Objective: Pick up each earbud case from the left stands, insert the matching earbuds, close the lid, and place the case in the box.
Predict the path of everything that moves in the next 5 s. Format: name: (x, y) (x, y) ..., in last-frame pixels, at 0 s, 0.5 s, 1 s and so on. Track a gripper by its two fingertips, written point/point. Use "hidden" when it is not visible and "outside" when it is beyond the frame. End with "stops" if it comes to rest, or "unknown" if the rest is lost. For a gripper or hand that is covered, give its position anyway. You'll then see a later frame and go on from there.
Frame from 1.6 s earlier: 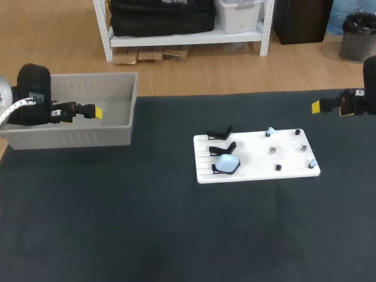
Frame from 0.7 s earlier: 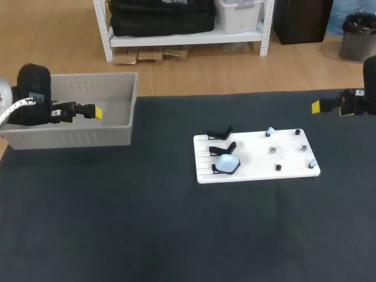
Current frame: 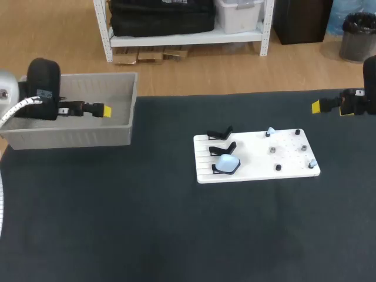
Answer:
robot's left gripper: (83, 112)/(108, 113) (112, 98)/(132, 113) (130, 101)/(142, 124) (157, 109)/(163, 135) (178, 121)/(181, 148) (196, 135)/(198, 162) (207, 144)/(210, 171) (209, 150)/(213, 173) (214, 150)/(218, 173) (223, 155)/(225, 169) (224, 157)/(227, 171)

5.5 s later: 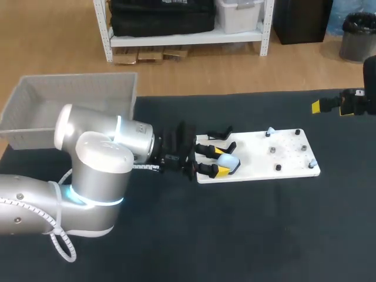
light blue earbud case: (227, 163) (228, 161) (224, 139) (219, 130) (219, 130) (225, 131) (234, 131) (236, 140) (231, 145) stops
robot's left gripper: (225, 158)/(227, 171) (227, 161)/(228, 167) (224, 139)/(225, 146) (219, 129)/(220, 137) (219, 129)/(220, 137) (226, 129)/(227, 137) (236, 130)/(236, 138) (237, 139)/(237, 147) (233, 144)/(234, 152) stops
robot's right gripper: (314, 111)/(340, 113) (314, 111)/(340, 113) (314, 111)/(340, 113) (314, 111)/(340, 113) (314, 111)/(340, 113) (314, 120)/(339, 122) (300, 129)/(324, 129) (284, 143)/(310, 141) (276, 152)/(303, 149) (264, 157)/(291, 152) (242, 161)/(271, 157)

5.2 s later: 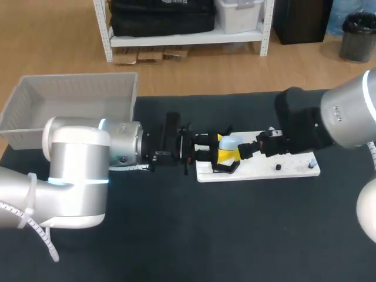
robot's right gripper: (237, 158)/(266, 155) (235, 156)/(264, 154) (234, 154)/(263, 153) (234, 152)/(263, 152) (235, 145)/(264, 145) (258, 130)/(287, 124) (299, 149)/(330, 136) (306, 163)/(328, 152) (308, 169)/(327, 160) (308, 169)/(323, 162) (311, 168)/(323, 163)

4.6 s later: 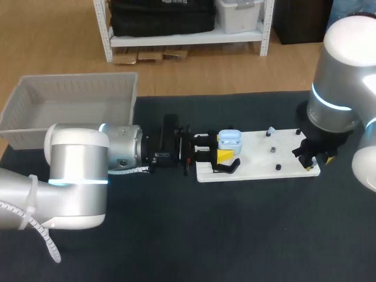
light blue earbud: (313, 163) (313, 163) hidden hidden (298, 141) (282, 136) (268, 134) (259, 137) (248, 138) (241, 137) (235, 136)
robot's right gripper: (309, 169)/(324, 162) (311, 168)/(323, 163) (314, 168)/(319, 165) (311, 160)/(317, 157) (291, 140)/(298, 137) (280, 138)/(286, 135) (262, 137)/(269, 135) (251, 146)/(259, 146) (246, 141)/(253, 143) (236, 138)/(243, 140) (235, 139)/(242, 141)

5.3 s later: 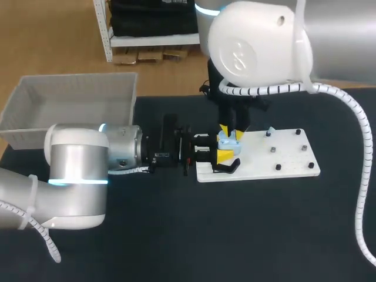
robot's right gripper: (233, 138)/(240, 140) (233, 139)/(240, 141) (234, 141)/(240, 143) (233, 142)/(241, 145) (227, 124)/(254, 132) (258, 107)/(286, 112) (265, 112)/(292, 119) (269, 126)/(286, 130) (266, 128)/(284, 133) (266, 131)/(280, 135) (265, 131)/(278, 134)

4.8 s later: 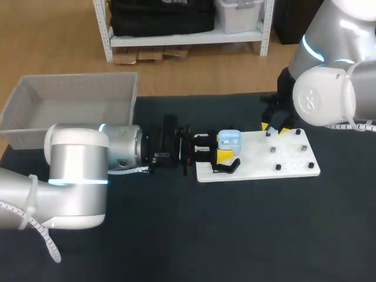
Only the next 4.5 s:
light blue earbud: (271, 130) (271, 130) (271, 130) (271, 130) (272, 131) (273, 128) (278, 118) (275, 105) (262, 111) (251, 118)
robot's right gripper: (266, 130)/(279, 134) (266, 131)/(278, 134) (267, 132)/(279, 134) (268, 132)/(277, 134) (270, 133)/(277, 134) (271, 132)/(276, 133) (278, 121)/(284, 121) (272, 107)/(279, 107) (262, 113)/(270, 112) (249, 122)/(256, 120)

